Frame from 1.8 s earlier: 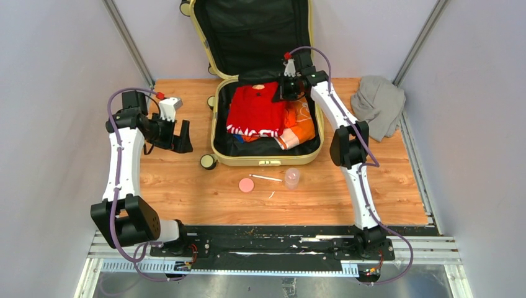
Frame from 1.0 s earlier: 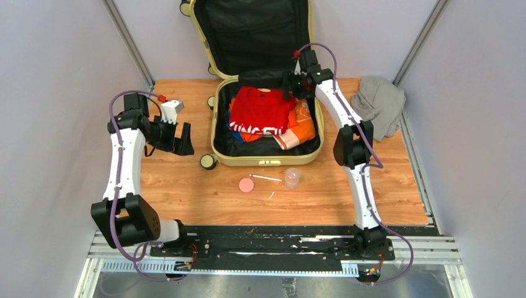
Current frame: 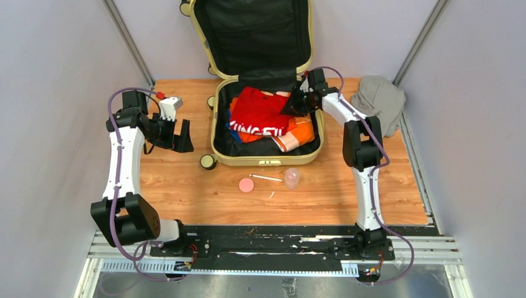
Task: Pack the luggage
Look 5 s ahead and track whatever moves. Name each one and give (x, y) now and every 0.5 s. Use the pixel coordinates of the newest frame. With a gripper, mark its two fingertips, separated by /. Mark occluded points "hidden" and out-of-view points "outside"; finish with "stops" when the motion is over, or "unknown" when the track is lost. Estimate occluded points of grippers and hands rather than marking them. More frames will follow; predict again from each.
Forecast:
clear plastic bottle: (292, 178) (292, 178) (292, 178) (292, 178) (292, 178) hidden hidden (249, 142) (227, 130) (231, 118) (230, 117)
robot's right gripper: (282, 112)/(287, 115) (263, 102)/(274, 106) (259, 116)/(271, 120) (259, 130)/(281, 127) (289, 181)/(310, 174) (285, 178)/(301, 172) (285, 172)/(297, 166) (241, 137)/(252, 130) (224, 128)/(234, 123) (225, 109)/(238, 109) (226, 106)/(241, 108)

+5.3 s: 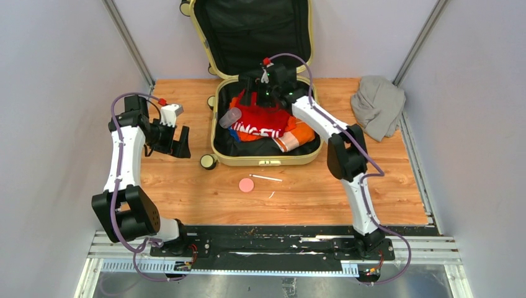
robot's right gripper: (240, 103)/(257, 104) (237, 124)/(239, 123) (230, 109)/(231, 109) (227, 107)/(234, 109) (231, 102)/(235, 104) (228, 107)/(232, 108) (233, 106)/(251, 104) (251, 198)/(267, 182) (244, 201)/(260, 185) (242, 194)/(253, 184) (240, 187)/(250, 177)

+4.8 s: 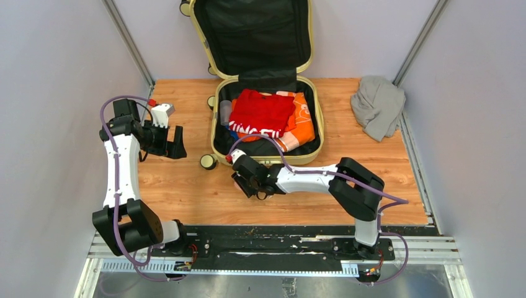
round pink compact: (242, 184) (240, 184) hidden hidden hidden hidden hidden (226, 140) (236, 149) stops
robot's right gripper: (244, 190)/(249, 185) (235, 186)/(250, 171) (230, 187)/(245, 172) (231, 191)/(242, 178) (234, 198)/(243, 188) (224, 179)/(233, 168) (218, 134)/(229, 126) (220, 141)/(230, 134) (220, 143)/(238, 131) (260, 183)/(272, 170) (261, 187)/(272, 176)

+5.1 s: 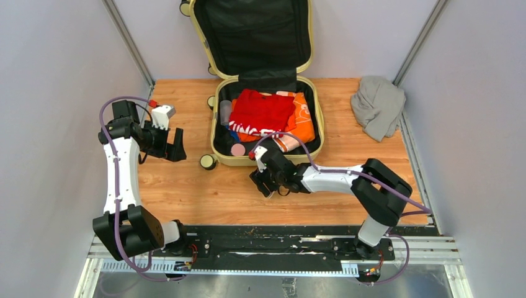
yellow hard-shell suitcase: (259, 83) (259, 83) (255, 83) (251, 83) (253, 98) (254, 100) (254, 100) (254, 100) (254, 100) (255, 98) (257, 96)
round pink compact: (238, 150) (238, 150) (238, 146) (239, 142) hidden hidden hidden hidden hidden hidden (238, 138)
thin white makeup brush: hidden hidden hidden hidden (269, 165) (268, 174) (266, 180) (265, 186) (266, 188) (269, 190) (264, 177)
robot's left gripper: (166, 151)/(186, 156) (165, 149)/(186, 155) (170, 150)/(189, 156) (181, 152)/(198, 157) (179, 149)/(197, 155) (187, 129)/(203, 133) (181, 128)/(198, 135) (185, 120)/(200, 131) (187, 120)/(197, 134) (189, 120)/(195, 129) (190, 92)/(198, 101)
robot's right gripper: (260, 187)/(270, 176) (261, 189)/(269, 181) (274, 172)/(289, 166) (273, 159)/(287, 156) (262, 165)/(273, 160) (256, 174)/(267, 169) (257, 182)/(268, 175) (261, 185)/(267, 180) (261, 187)/(265, 184) (263, 186)/(263, 186) (267, 179)/(267, 179)

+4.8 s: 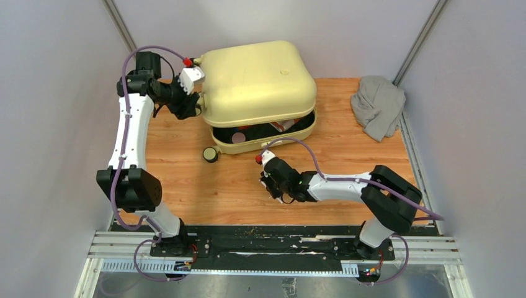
thin white makeup brush: (271, 191) (255, 160) (241, 137) hidden hidden hidden hidden hidden hidden hidden hidden
robot's left gripper: (189, 104)/(196, 114) (190, 92)/(200, 100) (182, 80)/(193, 86) (189, 75)/(189, 75) (174, 104)/(191, 117) (180, 106)/(193, 125) (195, 109)/(199, 117) (193, 83)/(199, 93) (201, 126)/(205, 135) (182, 119)/(199, 137) (164, 103)/(186, 109)
robot's right gripper: (268, 188)/(268, 187) (257, 147)/(257, 147) (232, 122)/(232, 122) (232, 129)/(232, 129) (231, 133)/(242, 129) (238, 128)/(250, 125) (251, 128)/(263, 126) (271, 116)/(286, 116) (320, 79)/(335, 86) (310, 86)/(323, 93) (305, 89)/(314, 95)

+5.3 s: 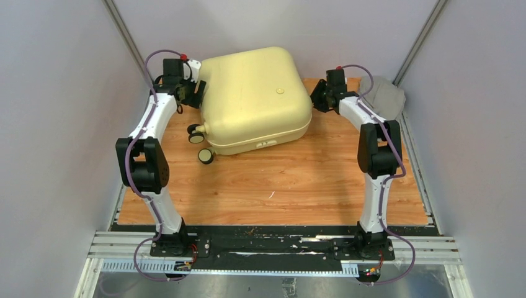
yellow hard-shell suitcase: (252, 101) (245, 112) (242, 124) (243, 125) (243, 125) (243, 123) (242, 120) (239, 121) (241, 122) (240, 120) (238, 117)
robot's left gripper: (180, 95)/(198, 102) (181, 85)/(199, 95) (187, 75)/(206, 89) (150, 96)/(175, 107) (165, 154)/(186, 164) (170, 141)/(191, 148) (169, 109)/(190, 112) (157, 105)/(179, 108) (157, 120)/(177, 132) (180, 132)/(194, 151) (178, 137)/(193, 154)
robot's right gripper: (306, 101)/(313, 106) (299, 126)/(306, 129) (279, 168)/(288, 169) (322, 131)/(338, 137) (316, 91)/(329, 99) (299, 102)/(310, 109) (297, 133)/(308, 138) (285, 163)/(298, 164) (292, 159)/(303, 159) (280, 159)/(289, 156) (270, 158)/(274, 155)

